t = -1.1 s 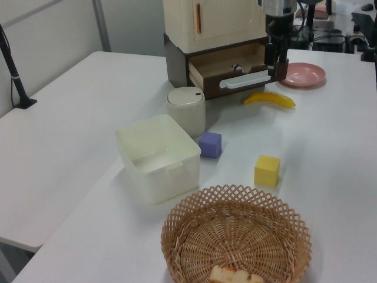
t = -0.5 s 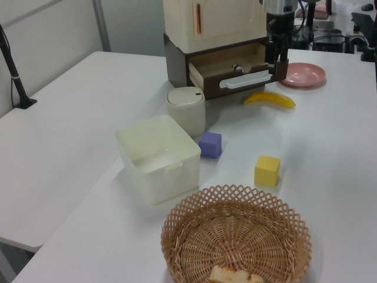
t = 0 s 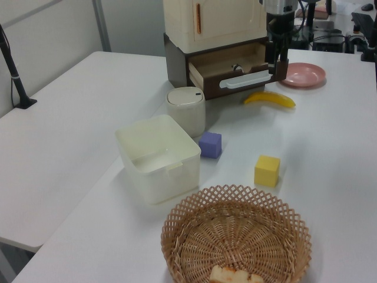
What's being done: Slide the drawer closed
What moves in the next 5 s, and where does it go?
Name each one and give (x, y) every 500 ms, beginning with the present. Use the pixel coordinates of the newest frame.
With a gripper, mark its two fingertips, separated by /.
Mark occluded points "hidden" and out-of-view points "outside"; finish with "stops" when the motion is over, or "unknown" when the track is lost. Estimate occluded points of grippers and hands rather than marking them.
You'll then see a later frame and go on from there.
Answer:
brown wooden drawer with white handle: (237, 67) (237, 67) (237, 67) (237, 67) (237, 67) (237, 67) (237, 67) (237, 67) (232, 61) stops
gripper: (283, 60)/(273, 72) (283, 60)/(272, 72) (286, 58)/(268, 67) (289, 57)/(266, 64) (284, 63)/(266, 69) (270, 71)/(264, 73) (263, 82)/(258, 83) (258, 77)/(253, 78) (254, 70)/(249, 70) (254, 69)/(249, 69) (254, 73)/(249, 74)

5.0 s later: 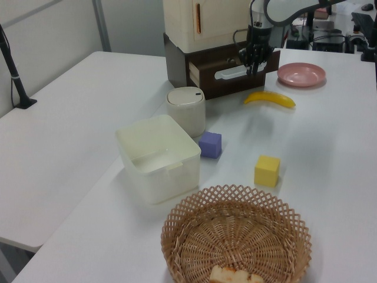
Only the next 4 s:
brown wooden drawer with white handle: (230, 60) (230, 60) (228, 58) (225, 53) (221, 49) stops
gripper: (254, 73)/(249, 74) (253, 76)/(248, 77) (250, 75)/(245, 76) (246, 71)/(241, 72) (238, 65)/(233, 65) (238, 64)/(233, 65) (240, 66)/(234, 68) (249, 68)/(241, 72) (266, 62)/(257, 72)

